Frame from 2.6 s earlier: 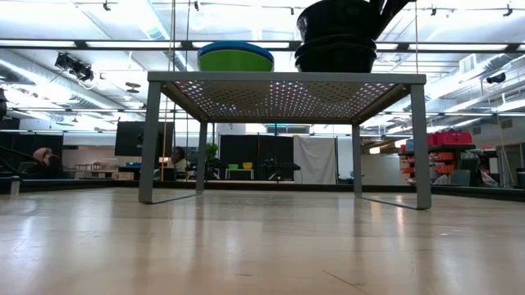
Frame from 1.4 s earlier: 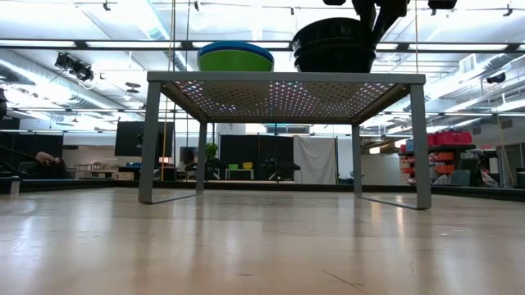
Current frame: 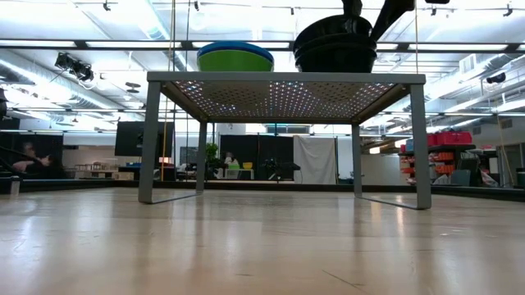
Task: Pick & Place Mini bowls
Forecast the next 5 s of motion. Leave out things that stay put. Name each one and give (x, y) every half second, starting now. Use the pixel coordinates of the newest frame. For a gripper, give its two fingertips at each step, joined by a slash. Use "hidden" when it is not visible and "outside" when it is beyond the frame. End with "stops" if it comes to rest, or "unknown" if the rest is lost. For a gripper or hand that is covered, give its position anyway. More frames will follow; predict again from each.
robot's right gripper: (367, 48)/(344, 44) (369, 45)/(345, 43) (363, 44)/(351, 43) (358, 44)/(356, 44) (359, 44)/(358, 44) (366, 43)/(365, 43) (368, 43)/(362, 43) (372, 43)/(356, 41) (373, 21)/(353, 18) outside outside

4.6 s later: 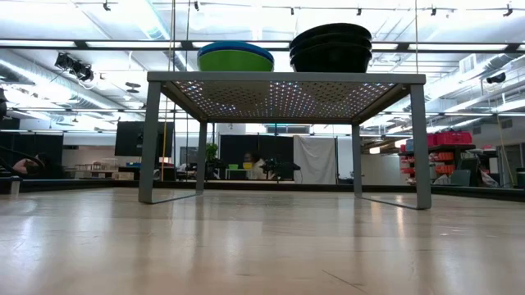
robot's left gripper: outside outside outside outside outside outside (163, 21)/(163, 20) (157, 37)/(157, 37) (158, 47)/(158, 46) stops
robot's right gripper: outside outside outside outside outside (383, 6)/(383, 6) (389, 43)/(389, 43) (395, 61)/(395, 61) (396, 74)/(396, 74) (397, 85)/(397, 85) (397, 86)/(397, 86)

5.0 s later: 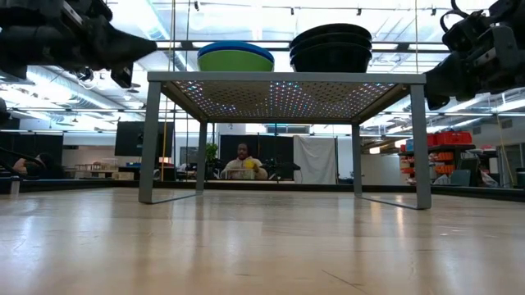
robot's left gripper: (157, 47)/(157, 47) (147, 40)/(147, 40) (144, 59)/(144, 59) (143, 71)/(143, 70) (143, 69)/(143, 69) (143, 70)/(143, 69) (140, 49)/(140, 49) (139, 52)/(139, 52) (138, 63)/(138, 63) stops
robot's right gripper: (397, 86)/(397, 86) (397, 85)/(397, 85) (400, 100)/(400, 100) (404, 112)/(404, 112) (406, 94)/(406, 94) (412, 70)/(412, 70) stops

